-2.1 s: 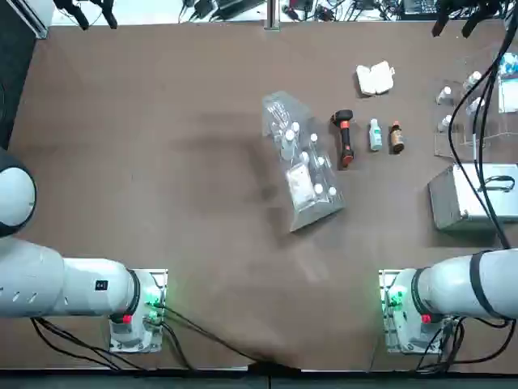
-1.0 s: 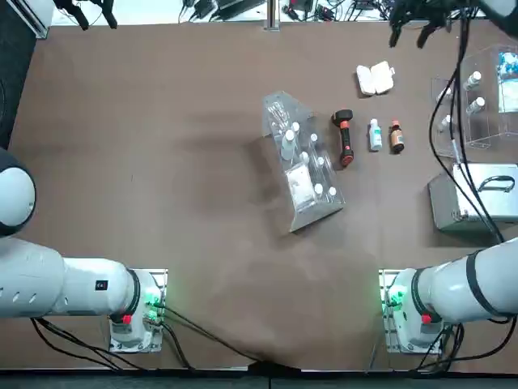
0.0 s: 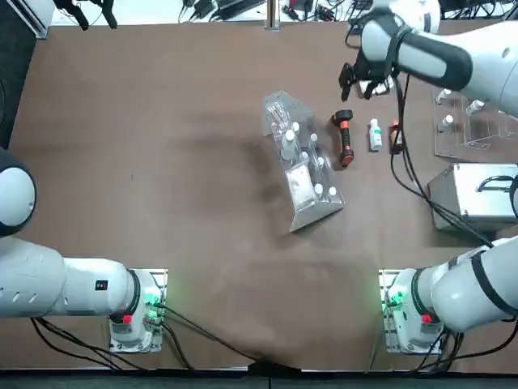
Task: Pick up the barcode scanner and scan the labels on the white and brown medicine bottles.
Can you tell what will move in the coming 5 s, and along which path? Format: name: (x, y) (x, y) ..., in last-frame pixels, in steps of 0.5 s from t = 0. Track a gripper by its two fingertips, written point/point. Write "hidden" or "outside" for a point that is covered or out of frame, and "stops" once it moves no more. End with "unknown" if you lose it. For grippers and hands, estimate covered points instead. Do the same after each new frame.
black and orange barcode scanner: (344, 137) (344, 137) (344, 137) (344, 137) (344, 137) (344, 137) (344, 137) (344, 137) (344, 137) (346, 137) (349, 124)
right gripper: (344, 100)/(367, 98) (344, 114)/(365, 114) (342, 130)/(363, 130) (340, 133)/(360, 133) (334, 133)/(354, 135) (331, 134)/(351, 136) (331, 135)/(351, 138) (332, 137)/(351, 139) (336, 140)/(350, 141) (340, 143)/(350, 143) (344, 131)/(355, 131)

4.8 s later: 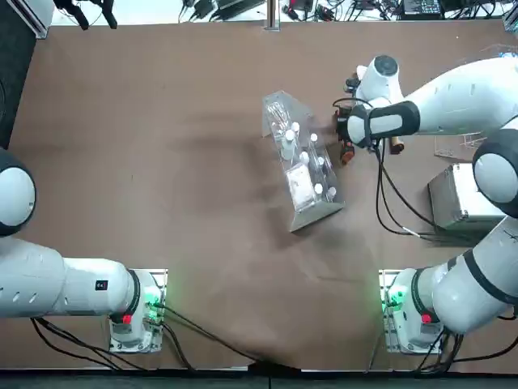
black and orange barcode scanner: (346, 134) (353, 114) (364, 114) (382, 119) (404, 127) (402, 136) (399, 136) (397, 136) (396, 139) stops
right gripper: (341, 140)/(350, 140) (347, 122)/(359, 122) (359, 123)/(371, 123) (375, 128)/(388, 128) (398, 136)/(411, 136) (395, 146)/(408, 146) (393, 146)/(405, 146) (391, 147)/(403, 146) (390, 149)/(402, 149) stops

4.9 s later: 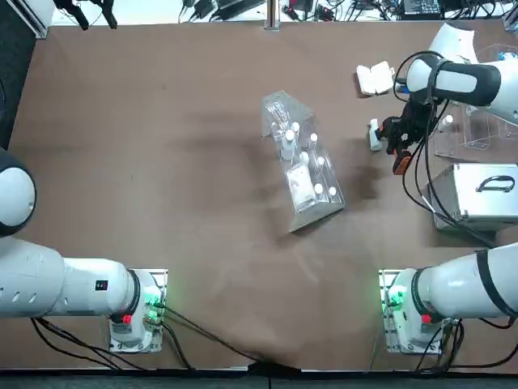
black and orange barcode scanner: (395, 143) (397, 142) (399, 137) (407, 135) (414, 134) (419, 134) (418, 139) (420, 140) (420, 140) (419, 137) (412, 126)
right gripper: (388, 153)/(401, 153) (390, 152)/(402, 152) (393, 146)/(405, 146) (400, 145)/(412, 145) (407, 143)/(420, 143) (412, 144)/(425, 144) (413, 148)/(425, 148) (414, 149)/(426, 149) (414, 149)/(427, 149) (413, 146)/(425, 146) (407, 135)/(419, 135)

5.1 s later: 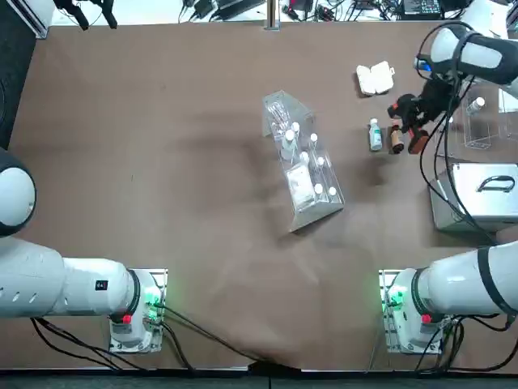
black and orange barcode scanner: (410, 122) (382, 115) (358, 118) (343, 126) (342, 131) (345, 132) (348, 133) stops
right gripper: (404, 131)/(416, 131) (376, 123)/(388, 123) (351, 127)/(363, 127) (337, 134)/(348, 134) (336, 139)/(347, 139) (339, 140)/(350, 140) (342, 140)/(353, 140) (344, 140)/(355, 140) (342, 136)/(357, 137) (340, 130)/(359, 132) (338, 106)/(359, 111)

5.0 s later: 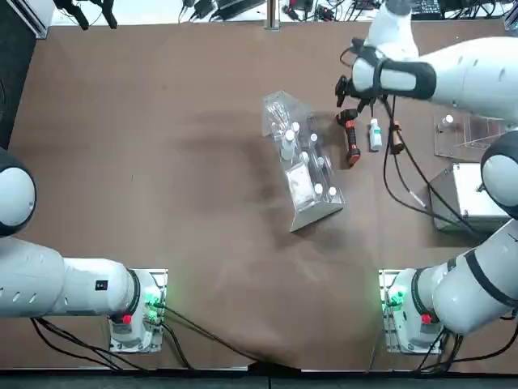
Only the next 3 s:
right gripper: (338, 106)/(359, 111) (353, 73)/(376, 79) (363, 69)/(386, 71) (374, 51)/(398, 53) (385, 31)/(410, 33) (393, 20)/(420, 20) (400, 11)/(427, 8)

